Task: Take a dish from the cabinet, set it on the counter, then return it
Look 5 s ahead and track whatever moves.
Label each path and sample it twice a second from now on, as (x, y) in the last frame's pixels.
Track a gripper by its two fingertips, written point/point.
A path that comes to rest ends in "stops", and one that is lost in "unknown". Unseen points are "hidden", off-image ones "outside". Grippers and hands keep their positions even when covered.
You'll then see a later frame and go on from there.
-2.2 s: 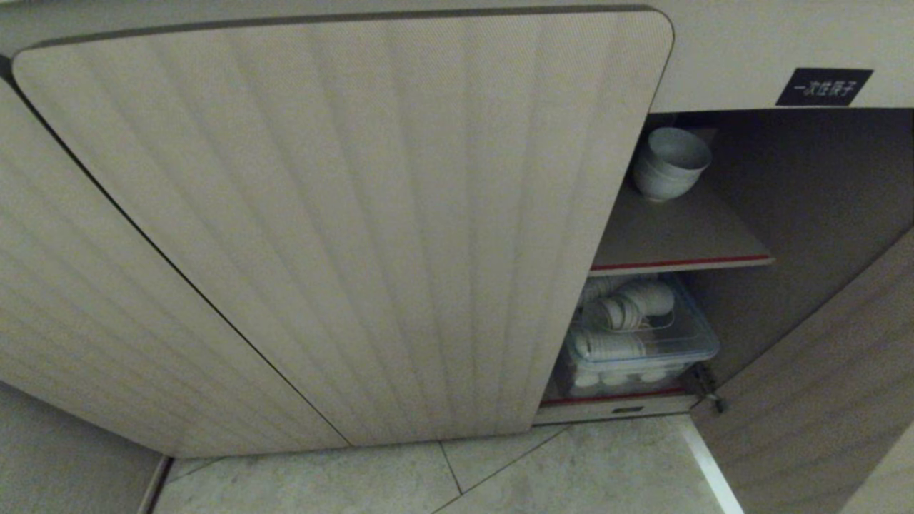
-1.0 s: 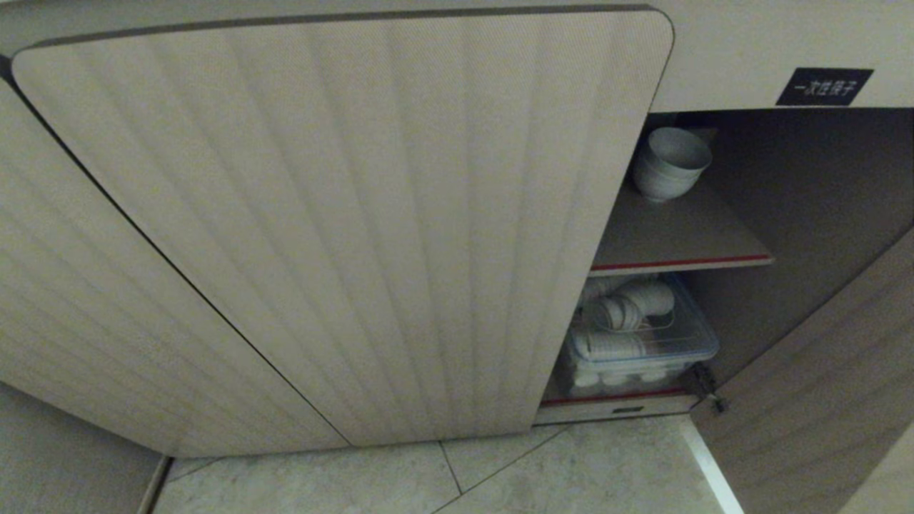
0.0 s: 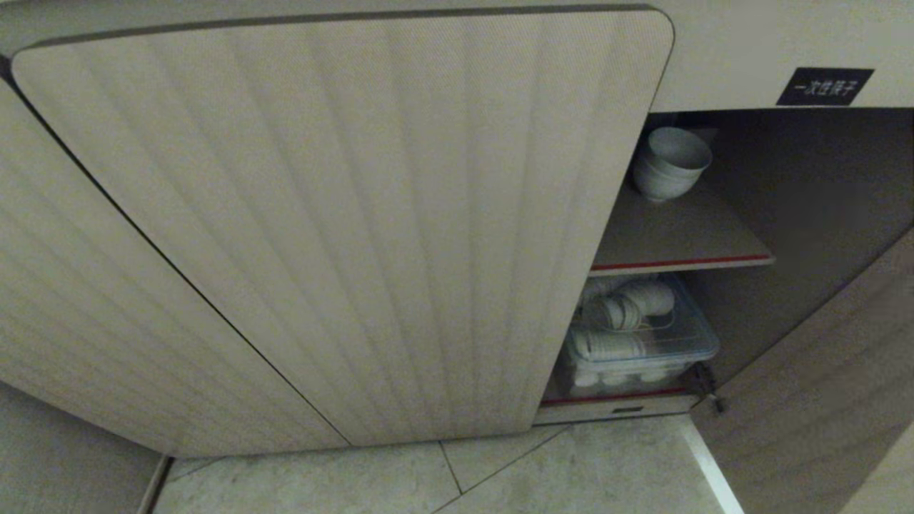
white bowl: hidden hidden hidden hidden hidden (818, 508) (814, 496) (797, 475) (788, 460) (786, 448) (780, 440)
robot's right gripper: outside outside outside outside outside outside outside (835, 496)/(844, 499) (830, 484)/(839, 488) (826, 463)/(834, 467) (819, 456)/(828, 460)

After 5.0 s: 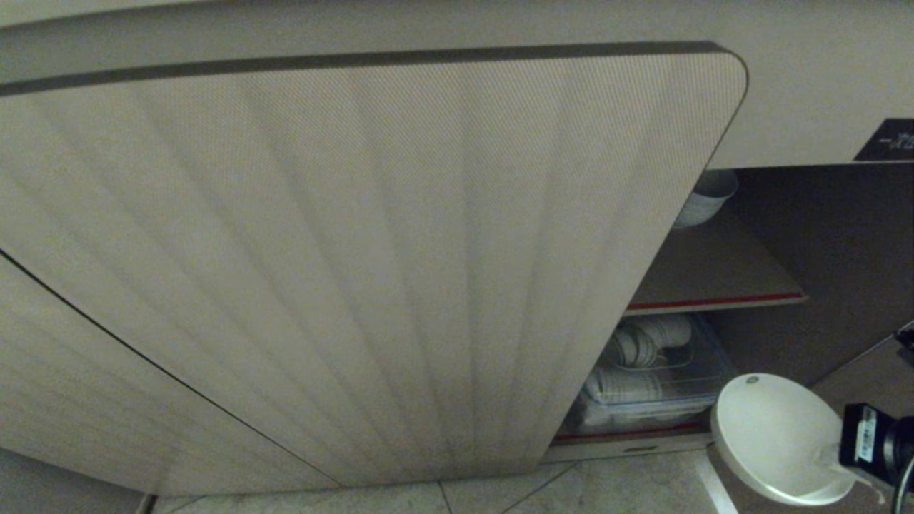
white bowl: (780, 440) (770, 418) (758, 387) (749, 368) (742, 331) (729, 317) (714, 307) (699, 298) (691, 288) (686, 283) (682, 277)
robot's right gripper: (819, 456)/(828, 460) (806, 436)/(814, 441) (792, 410)/(800, 415) (782, 395)/(789, 400) (767, 359)/(774, 365) (752, 345)/(758, 351) (734, 336)/(740, 341) (722, 321)/(727, 327) (714, 314)/(719, 319) (705, 307)/(710, 312) (695, 298)/(700, 303)

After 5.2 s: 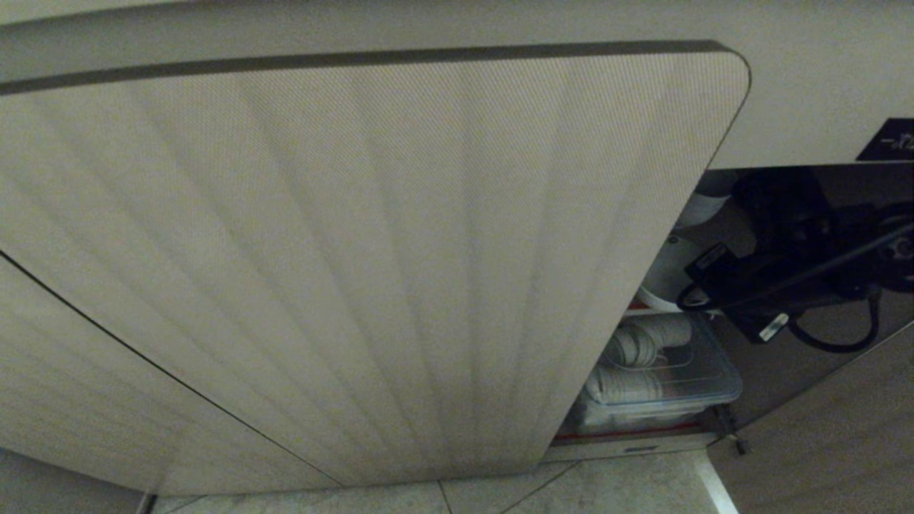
white bowl: (680, 274) (679, 273) (681, 270) (683, 263) (686, 257) (685, 254) (680, 258) (674, 261) (669, 260) stops
robot's right gripper: (692, 298)/(697, 303) (695, 296)/(700, 301) (697, 295)/(701, 300) (698, 294)/(702, 299) (695, 288)/(698, 293) (690, 282)/(692, 288) (685, 291)/(688, 296) (680, 286)/(684, 291) (675, 286)/(679, 291) stops

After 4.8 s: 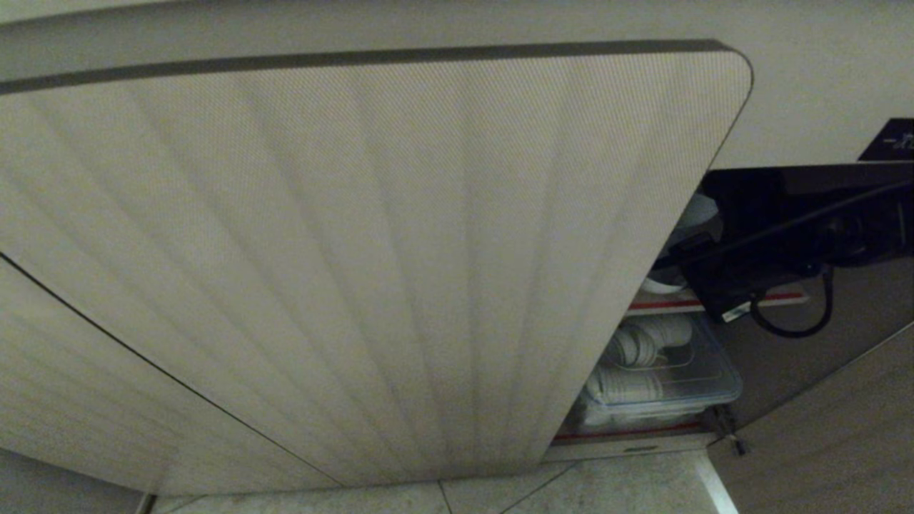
robot's right gripper: (674, 285)/(677, 290) (673, 282)/(676, 287) (666, 270)/(684, 297) (660, 260)/(691, 306) (660, 258)/(697, 312) (662, 257)/(707, 312) (664, 255)/(717, 306) (672, 262)/(731, 310) (675, 262)/(738, 305) (682, 268)/(749, 309) (684, 255)/(751, 292)

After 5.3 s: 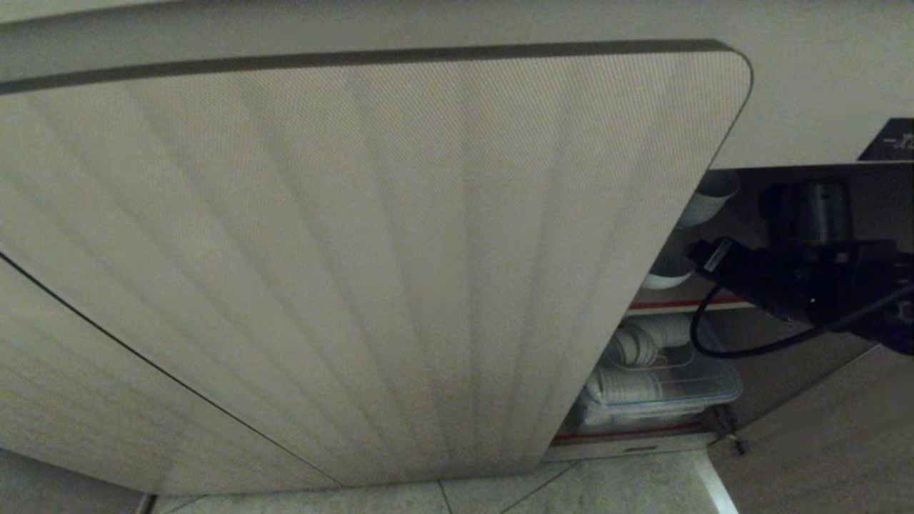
robot's right gripper: (685, 252)/(754, 287) (683, 249)/(757, 274) (685, 255)/(760, 277) (687, 262)/(764, 283) (696, 268)/(768, 286) (739, 288)/(749, 290) (754, 301)/(757, 301) (767, 310)/(770, 310) (789, 342)/(793, 342) (806, 356)/(809, 356) (831, 385)/(835, 385)

